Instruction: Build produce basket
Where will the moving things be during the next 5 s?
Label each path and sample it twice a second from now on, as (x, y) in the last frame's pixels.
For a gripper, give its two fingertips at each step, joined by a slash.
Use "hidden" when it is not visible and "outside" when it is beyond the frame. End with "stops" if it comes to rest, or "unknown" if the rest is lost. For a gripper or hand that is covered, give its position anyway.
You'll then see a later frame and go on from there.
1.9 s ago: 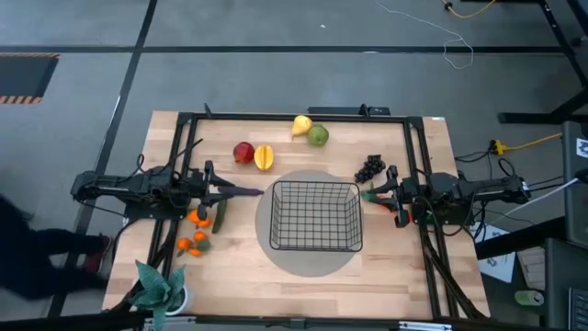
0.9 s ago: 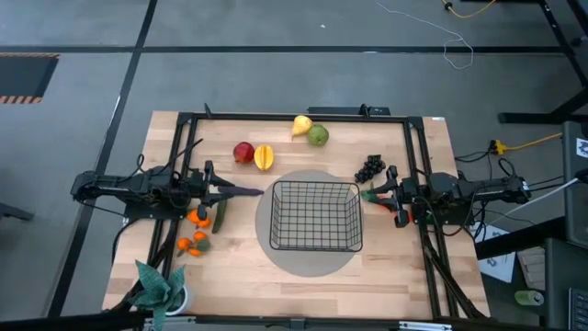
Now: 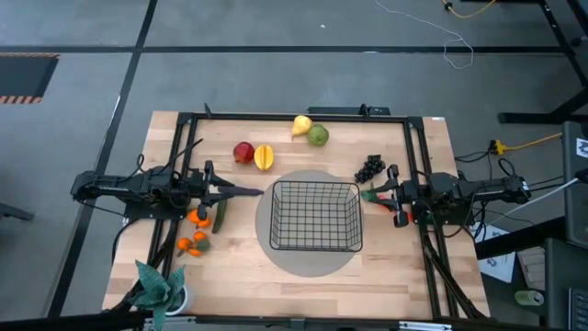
robot's left gripper: (235, 186)/(234, 196) (235, 186)/(234, 196) (235, 186)/(234, 196) (235, 186)/(234, 196) (235, 186)/(234, 196) (235, 187)/(233, 195) (212, 184)/(205, 193) (235, 202)/(231, 210) (228, 217)/(225, 226) (202, 219)/(204, 228) (186, 228)/(189, 235)

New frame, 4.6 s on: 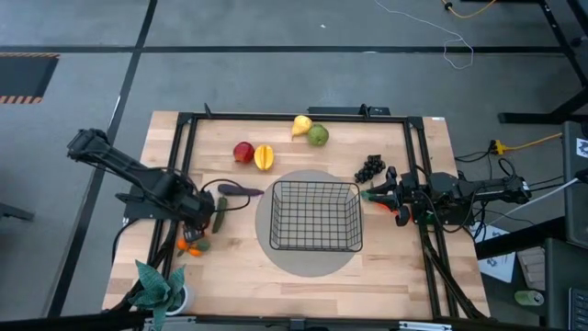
tangerine cluster with leaves: (193, 244) (193, 244) (193, 244) (193, 244) (191, 242) (190, 243) (206, 242) (257, 211) (291, 178) (304, 227) (304, 230)
robot's left gripper: (197, 219)/(199, 227) (184, 229)/(189, 236) (190, 242)/(195, 249) (191, 241)/(196, 248) (196, 236)/(200, 244) (197, 242)/(198, 243) (210, 243)/(210, 243) (258, 210)/(258, 210) (291, 178)/(291, 179) (294, 179)/(294, 185) (256, 147)/(258, 153)

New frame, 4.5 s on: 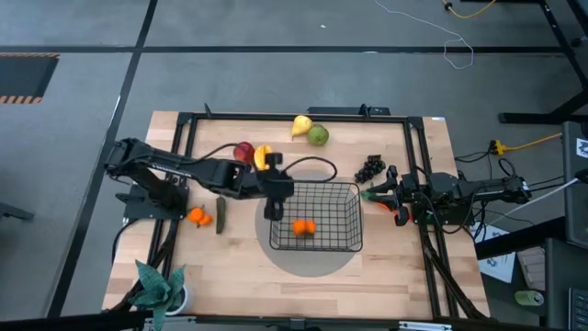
robot's left gripper: (294, 179)/(294, 185) (256, 147)/(258, 153) (228, 160)/(230, 165) (230, 180)/(232, 184) (223, 185)/(225, 189) (219, 197)/(222, 200) (217, 202)/(221, 205) (219, 211)/(227, 216) (216, 213)/(224, 219) (219, 207)/(225, 212) (221, 205)/(222, 206)

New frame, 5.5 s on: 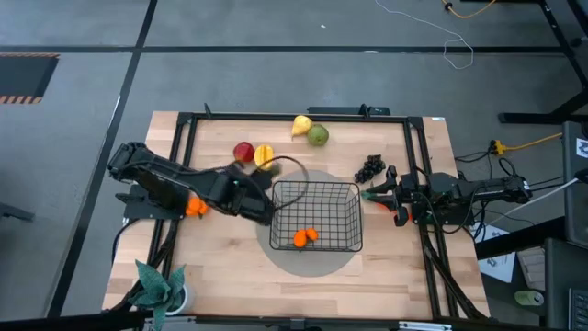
tangerine cluster with leaves: (197, 207) (197, 207) (197, 207) (197, 207) (197, 207) hidden hidden hidden hidden hidden (233, 174)
green cucumber: (264, 177) (287, 196) (306, 211) stops
purple eggplant: hidden hidden hidden hidden (239, 181) (239, 181) (241, 179) (246, 174) (250, 172) stops
robot's left gripper: (263, 183)/(264, 184) (297, 187)/(298, 197) (292, 182)/(293, 194) (265, 170)/(268, 181) (211, 177)/(215, 188) (176, 205)/(181, 214) (181, 206)/(187, 214) (179, 209)/(185, 217) (232, 193)/(237, 201) (195, 177)/(203, 184) (217, 180)/(225, 184)

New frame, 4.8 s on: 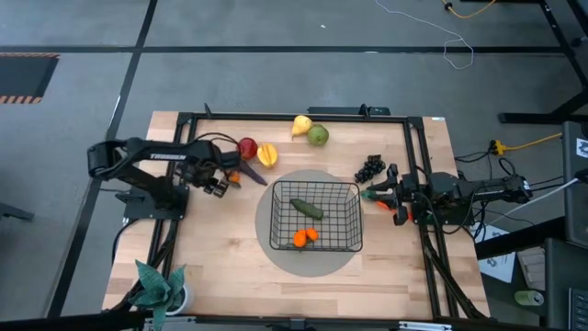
tangerine cluster with leaves: (231, 176) (237, 170) (243, 165) (250, 163) (262, 165) (275, 166) stops
purple eggplant: (249, 171) (256, 165) (263, 159) (268, 156) (277, 156) (289, 156) stops
red pomegranate: (246, 148) (252, 141) (258, 135) (261, 131) (261, 131) hidden (261, 131) (280, 139) (302, 149) (307, 151) (309, 152)
yellow starfruit: (267, 154) (271, 153) (274, 151) (277, 150) (280, 146) (286, 141) (286, 141) (302, 148) (321, 156) (327, 158) (329, 159)
robot's left gripper: (197, 186)/(205, 190) (245, 164)/(251, 169) (254, 162)/(260, 168) (222, 150)/(230, 154) (255, 154)/(262, 157) (282, 149)/(288, 154) (240, 114)/(249, 116) (266, 132)/(273, 134) (291, 142)/(297, 146) (282, 123)/(286, 129) (249, 146)/(252, 155)

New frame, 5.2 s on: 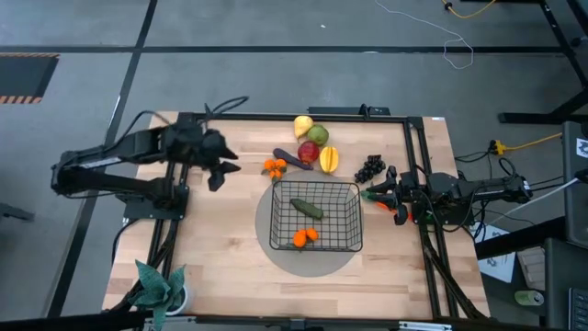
robot's right gripper: (368, 196)/(367, 190) (371, 189)/(370, 183) (382, 182)/(380, 175) (399, 194)/(396, 188) (397, 209)/(397, 204) (397, 186)/(400, 180) (389, 182)/(393, 175) (398, 191)/(404, 181) (393, 206)/(398, 197) (386, 209)/(391, 199) (385, 210)/(390, 200)

